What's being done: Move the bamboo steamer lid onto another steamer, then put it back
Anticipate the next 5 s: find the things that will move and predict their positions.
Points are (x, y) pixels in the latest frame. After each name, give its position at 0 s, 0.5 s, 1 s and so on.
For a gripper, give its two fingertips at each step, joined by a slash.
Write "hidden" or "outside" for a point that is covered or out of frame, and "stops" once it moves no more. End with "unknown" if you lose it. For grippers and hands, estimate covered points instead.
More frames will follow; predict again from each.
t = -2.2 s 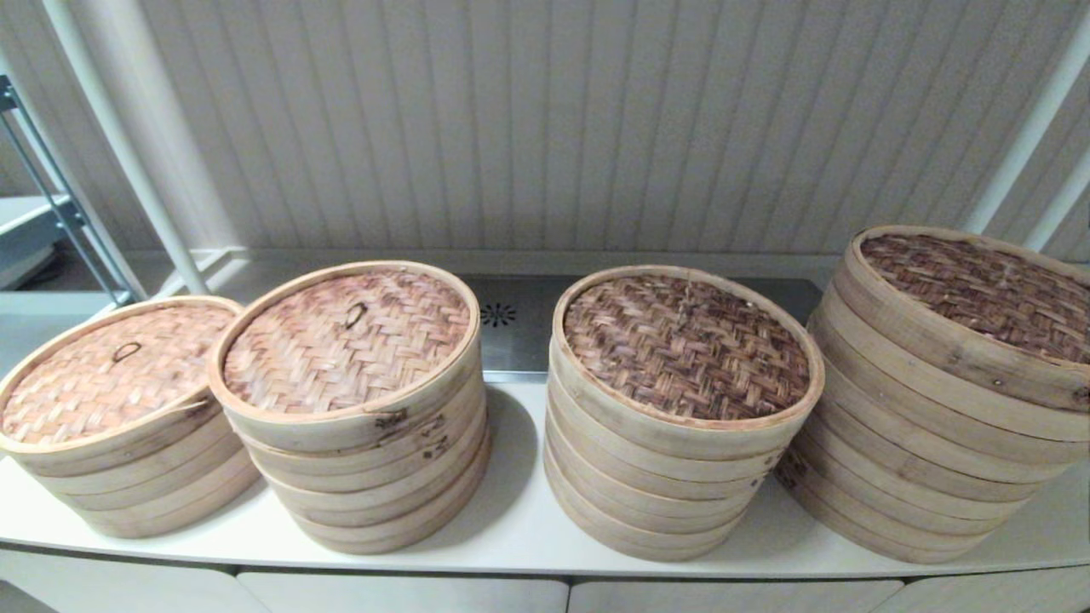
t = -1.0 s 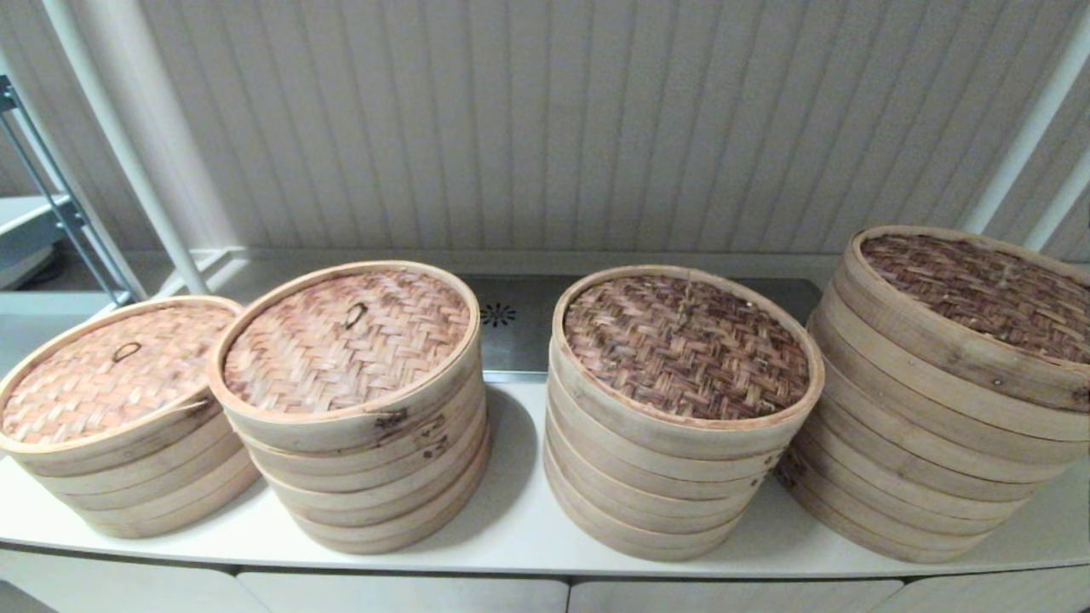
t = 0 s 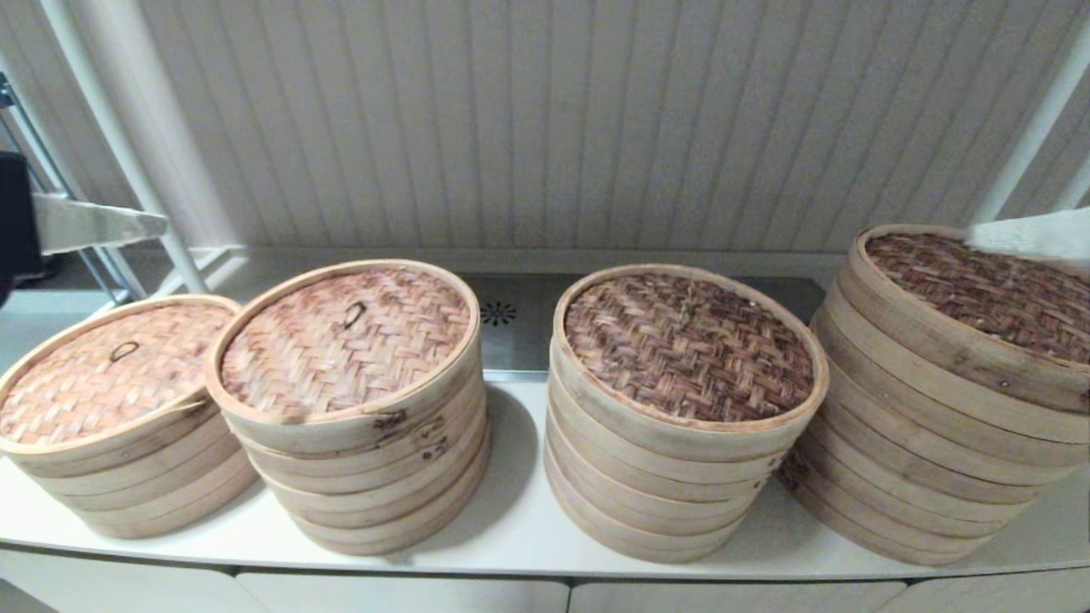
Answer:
dark woven bamboo steamer lid: (688, 359) (688, 359) (688, 359) (688, 359) (688, 359) (688, 359) (694, 352) (698, 333) (720, 288) (772, 247) (866, 236)
robot's left gripper: (158, 226)/(160, 226) (234, 252)/(236, 252) (228, 249)/(229, 249) (221, 249)/(223, 249) (219, 248)/(221, 248) (220, 247)/(222, 247) (220, 250)/(221, 249) (217, 257)/(219, 257) (212, 258)/(214, 258) stops
robot's right gripper: (973, 218)/(977, 219) (762, 287)/(790, 285) (670, 313)/(742, 306) (634, 311)/(719, 303) (645, 312)/(697, 308) (673, 318)/(676, 317) (678, 297)/(681, 297) (687, 268)/(691, 268) (701, 209)/(704, 209) (773, 162)/(777, 162) (876, 151)/(880, 151)

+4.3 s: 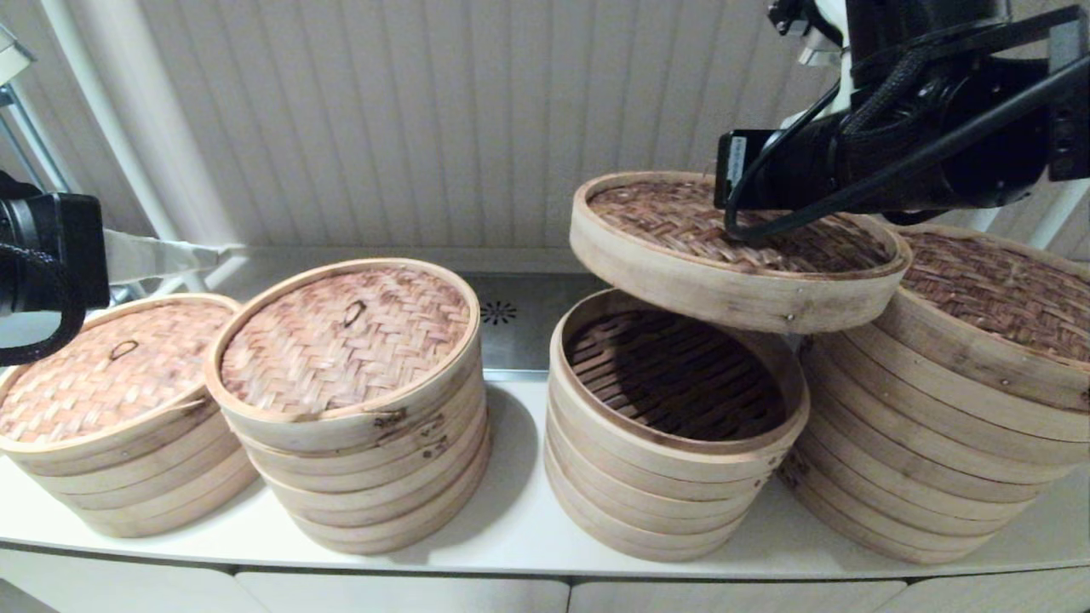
dark woven bamboo steamer lid: (741, 250) (835, 239) (928, 228) (958, 246) (967, 262) (970, 265) (972, 267) stops
robot's left gripper: (210, 258)/(212, 258) (205, 257)/(207, 257) (200, 248)/(202, 248) (200, 245)/(202, 245) (198, 244)/(199, 244) (198, 243)/(199, 243) (191, 239)/(193, 239) (192, 237)/(193, 237) (196, 240)/(198, 240) stops
robot's right gripper: (737, 172)/(741, 172) (851, 153)/(855, 153) (936, 151)/(941, 151) (984, 178)/(989, 178) (1010, 195)/(1014, 196) (1025, 204)/(1030, 204) (1041, 211)/(1045, 211) (1040, 215)/(1044, 216) (1049, 205)/(1054, 206) (1045, 221)/(1049, 221) (1025, 214)/(1082, 223)

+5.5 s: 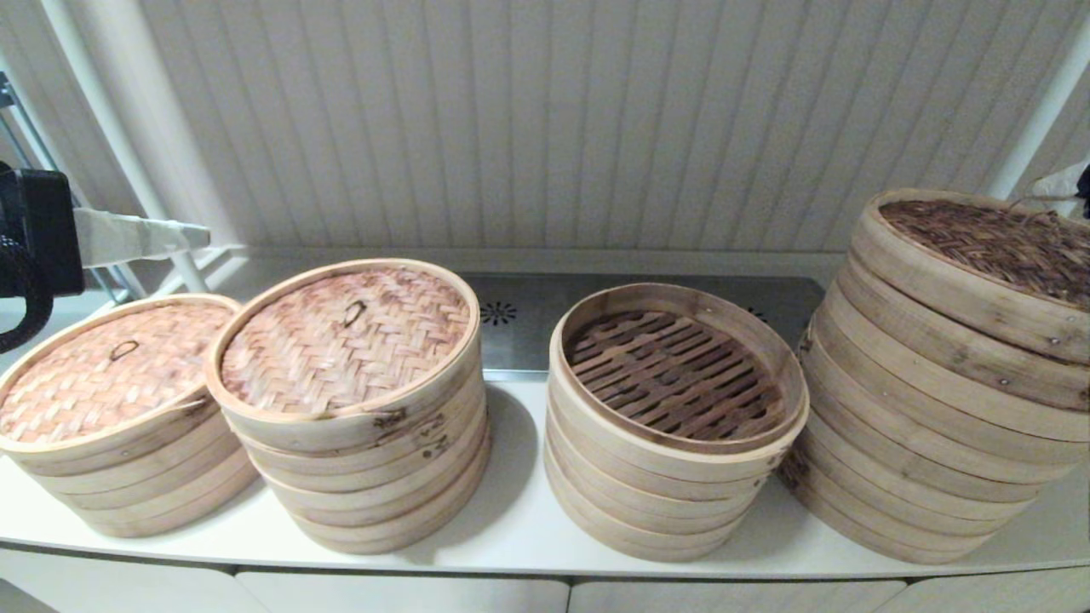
robot's left gripper: (204, 238)/(205, 238) (215, 239)/(217, 239) (240, 256)/(242, 256) (257, 270)/(258, 270) (268, 257)/(270, 257) (277, 264)/(279, 264) (335, 269)/(337, 269) (332, 283)/(361, 285) (332, 297)/(393, 301) (325, 305)/(398, 310) (340, 308)/(382, 312)
robot's right gripper: (1044, 180)/outside outside outside outside outside outside outside stops

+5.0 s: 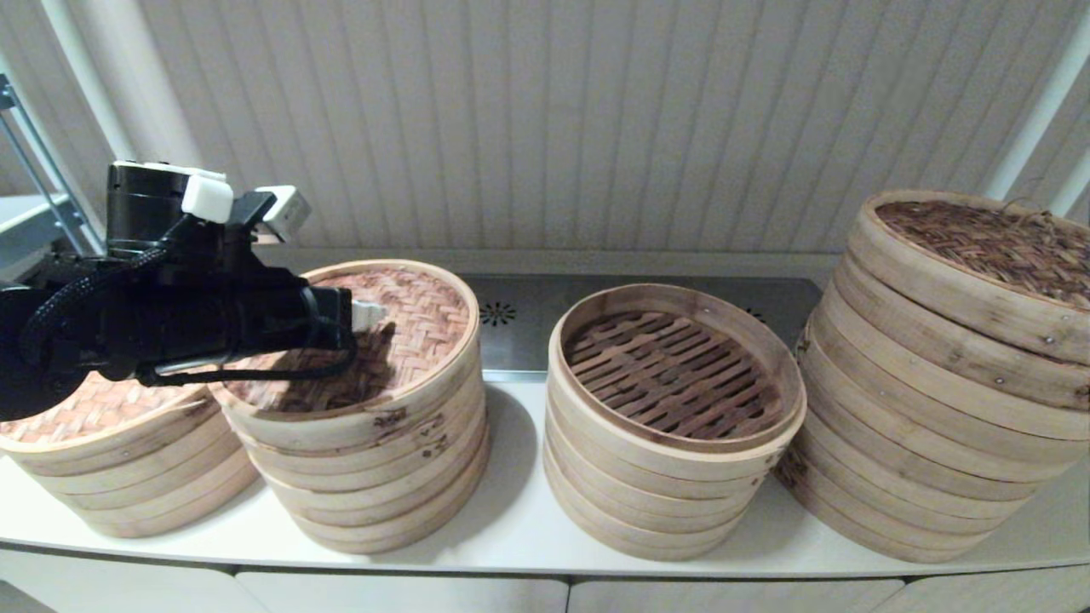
light woven bamboo steamer lid: (346, 354) (346, 354) (344, 344) (337, 328) (313, 321) (269, 312) (226, 310) (170, 314) (128, 321) (111, 328) (108, 334)
robot's left gripper: (340, 308)/(382, 312) (351, 307)/(353, 307) (343, 287)/(344, 287) (337, 270)/(339, 270) (312, 263)/(313, 263) (265, 254)/(266, 254) (220, 252)/(222, 252) (159, 257)/(161, 257) (106, 266)/(108, 266) (73, 275)/(75, 275) (70, 284)/(71, 284)

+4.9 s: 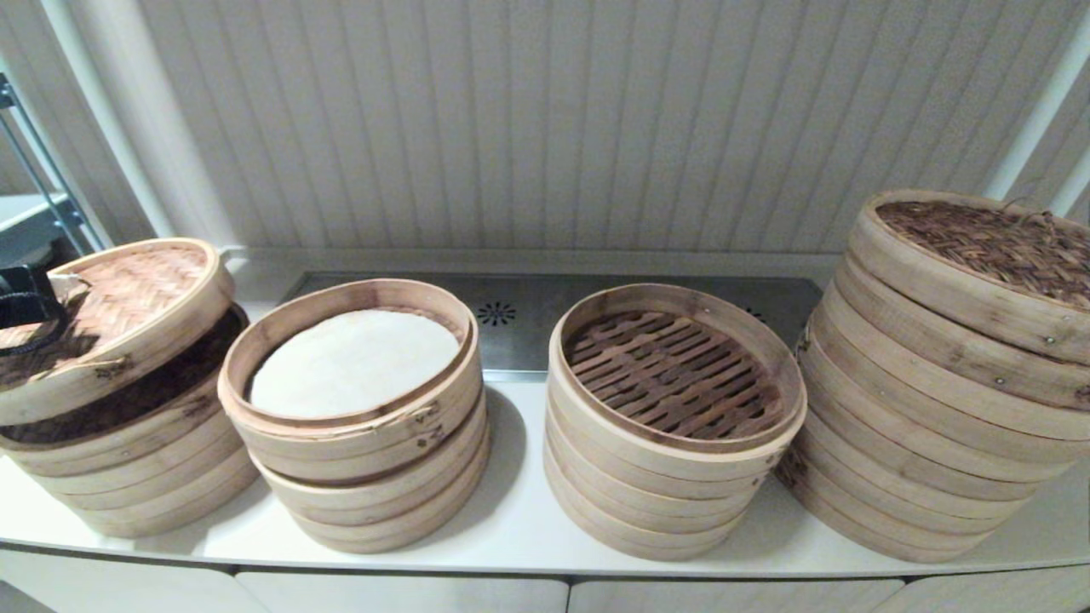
light woven bamboo steamer lid: (107, 330) (111, 345) (113, 351) (116, 354) stops
robot's left gripper: (69, 281)/(71, 281) (78, 296)/(80, 295) (92, 309)/(94, 309) (115, 312)/(117, 311) (115, 309)/(117, 308) (113, 310)/(115, 310) (103, 305)/(105, 305) (93, 304)/(95, 304) (94, 311)/(95, 311) (74, 312)/(113, 308) (6, 248)/(86, 240)

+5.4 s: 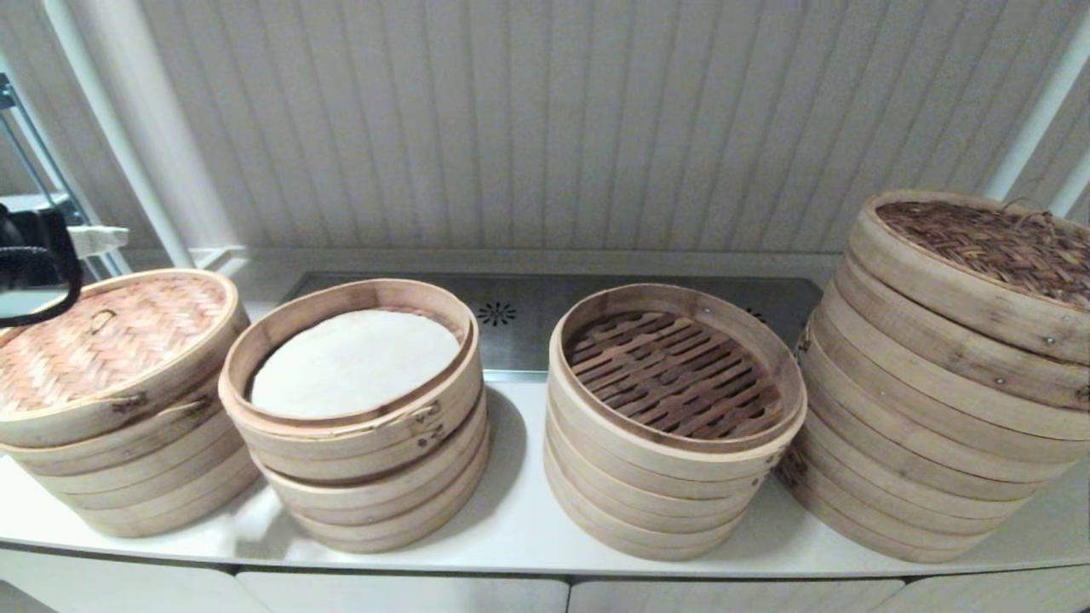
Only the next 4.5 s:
robot's left gripper: (121, 236)/(129, 236) (223, 310)/(224, 310) (247, 349)/(248, 349) (270, 387)/(271, 387) (276, 411)/(278, 411) (279, 424)/(280, 424) (261, 352)/(263, 352) (103, 349)/(105, 350) (9, 536)/(12, 535) outside

